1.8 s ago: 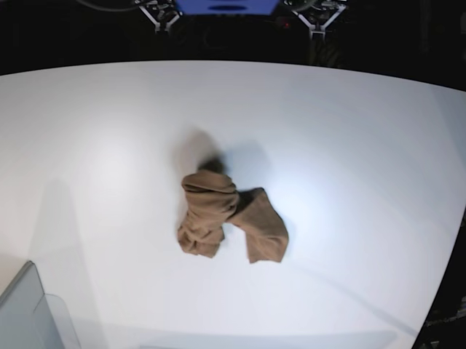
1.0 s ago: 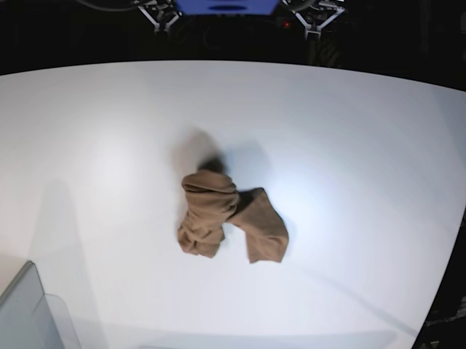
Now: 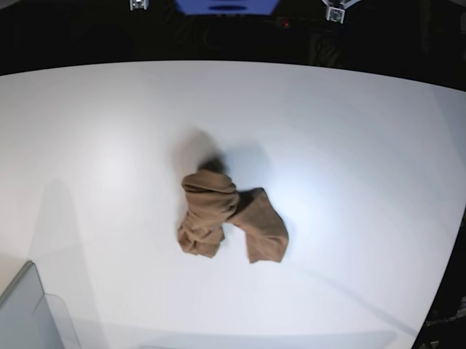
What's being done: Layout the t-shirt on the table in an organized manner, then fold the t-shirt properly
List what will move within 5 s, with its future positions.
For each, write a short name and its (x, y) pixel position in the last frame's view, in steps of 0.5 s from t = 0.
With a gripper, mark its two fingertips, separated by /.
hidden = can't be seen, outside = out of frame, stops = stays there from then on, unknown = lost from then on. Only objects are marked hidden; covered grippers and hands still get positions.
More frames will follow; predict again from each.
brown t-shirt: (229, 217) (229, 217) (229, 217) (229, 217) (229, 217) (229, 217) (245, 208) (277, 192) (285, 182) (291, 174) (287, 188)
robot's left gripper: (326, 8)/(326, 8) (345, 42)/(345, 42) (335, 108)/(335, 107) (336, 189)/(304, 189) (276, 200)/(247, 194) (262, 201)/(242, 196) (269, 198)/(268, 197) (316, 161)/(314, 161) (323, 130)/(321, 130) (323, 126)/(322, 126) (339, 129)/(338, 129)
robot's right gripper: outside (122, 46)/(121, 46) (140, 111)/(133, 111) (157, 122)/(130, 122) (157, 114)/(130, 114) (157, 116)/(130, 116) (158, 131)/(130, 131) (207, 168)/(177, 173) (287, 206)/(260, 221) (312, 196)/(293, 214) (278, 220)/(277, 221)

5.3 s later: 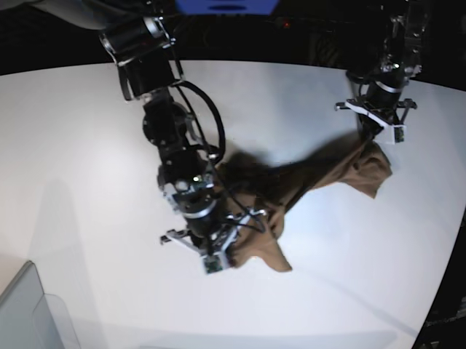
brown t-shirt: (285, 198) (262, 174) (252, 153) (250, 153) (249, 153) (249, 153) (249, 153) (251, 156) (255, 166) (255, 181) (255, 197)
robot's left gripper: (362, 139)/(361, 139) (373, 146)/(372, 146) (369, 145)/(368, 145) (365, 143)/(363, 143) (365, 143)/(364, 143) (364, 143)/(363, 143) (365, 144)/(364, 144) (365, 148)/(364, 148) (367, 148)/(366, 149) (405, 174)/(404, 174) (417, 245)/(416, 246)
robot's right gripper: (230, 255)/(228, 255) (160, 222)/(159, 222) (138, 205)/(127, 203) (163, 170)/(128, 166) (206, 124)/(172, 125) (183, 127)/(151, 124) (178, 121)/(175, 120) (159, 156)/(156, 155) (153, 201)/(150, 200) (107, 216)/(104, 215) (70, 244)/(67, 243)

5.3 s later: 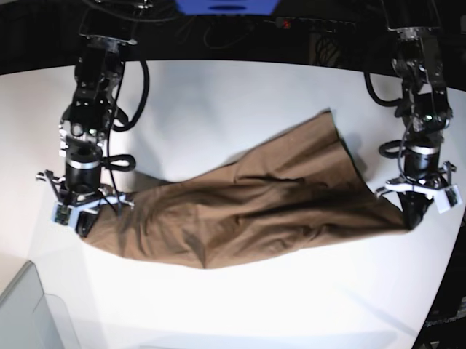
brown t-shirt: (255, 206) (254, 199) (253, 196) (253, 195) (253, 195) (250, 195) (242, 202) (234, 219) (228, 262) (221, 309) (223, 278)
robot's left gripper: (410, 229)/(409, 230) (413, 201)/(393, 208) (365, 131)/(349, 140) (323, 137)/(304, 143) (316, 133)/(315, 133) (319, 144)/(317, 145) (333, 150)/(332, 150) (345, 215)/(344, 216) (372, 324)/(371, 324) outside (369, 283)/(368, 283)
robot's right gripper: (81, 233)/(78, 232) (92, 210)/(70, 204) (95, 195)/(72, 189) (101, 190)/(79, 184) (130, 184)/(106, 180) (132, 194)/(110, 191) (109, 196)/(88, 192) (82, 235)/(80, 234) (53, 338)/(50, 337) outside (63, 259)/(60, 258)

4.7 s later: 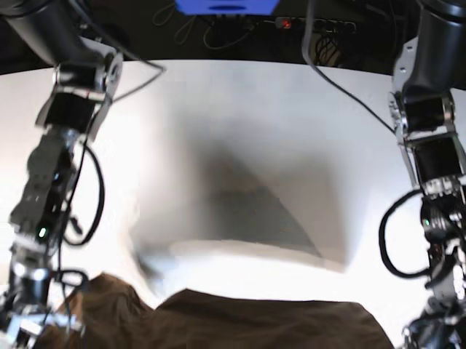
brown t-shirt: (218, 327) (227, 245) (234, 205) (241, 193) (248, 182) stops
robot's left gripper: outside (369, 225)/(368, 225) (392, 168)/(392, 169) (406, 142)/(401, 146) (425, 134)/(412, 147) (420, 126)/(406, 139) (419, 125)/(406, 138) (400, 114)/(388, 128) (395, 96)/(383, 111) (374, 109)/(363, 118) (369, 108)/(368, 109)
robot's right gripper: outside (80, 205)/(78, 204) (152, 137)/(149, 137) (125, 131)/(100, 130) (120, 119)/(96, 117) (99, 104)/(77, 99) (99, 136)/(76, 131) (105, 178)/(81, 172) (136, 149)/(108, 145) (137, 142)/(110, 138) (140, 126)/(121, 124)

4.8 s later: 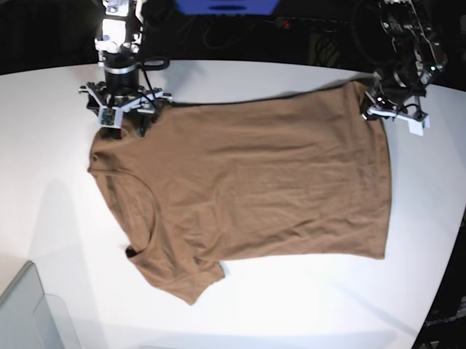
brown t-shirt: (248, 182) (250, 178) (241, 209) (241, 241) (273, 282) (264, 258) (256, 244) (246, 246) stops
robot's left gripper: (364, 110)/(363, 111) (375, 109)/(374, 110) (399, 170)/(397, 171) (418, 251)/(417, 251) (463, 334)/(461, 335) (437, 324)/(435, 325) (369, 313)/(368, 314) (387, 314)/(366, 325) (411, 217)/(392, 228) (403, 199)/(385, 209) (389, 204)/(381, 207)
robot's right gripper: (141, 133)/(114, 129) (132, 126)/(129, 126) (113, 180)/(110, 180) (111, 245)/(107, 244) (94, 311)/(89, 310) (133, 302)/(129, 301) (156, 316)/(153, 316) (142, 295)/(113, 291) (131, 229)/(102, 225) (136, 198)/(106, 195) (137, 185)/(108, 182)

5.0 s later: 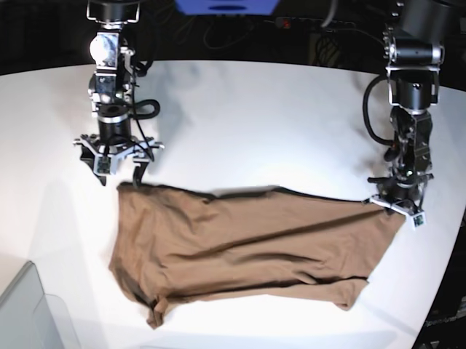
brown t-shirt: (246, 246) (253, 239) (259, 235) (264, 235) (281, 236) (299, 237) (306, 236) (305, 234) (306, 231) stops
robot's left gripper: (389, 204)/(381, 207) (395, 195)/(394, 196) (411, 198)/(410, 198) (412, 192)/(411, 193) (412, 188)/(411, 189) (412, 180)/(411, 181) (415, 178)/(414, 178) (414, 173)/(413, 174) (413, 168)/(412, 169) stops
robot's right gripper: (137, 185)/(108, 182) (128, 184)/(99, 181) (158, 182)/(131, 182) (159, 195)/(153, 195) (171, 250)/(169, 250) (228, 307)/(226, 308) (222, 302)/(199, 306) (211, 256)/(189, 260) (208, 249)/(186, 251) (217, 237)/(199, 239) (208, 235)/(207, 235)

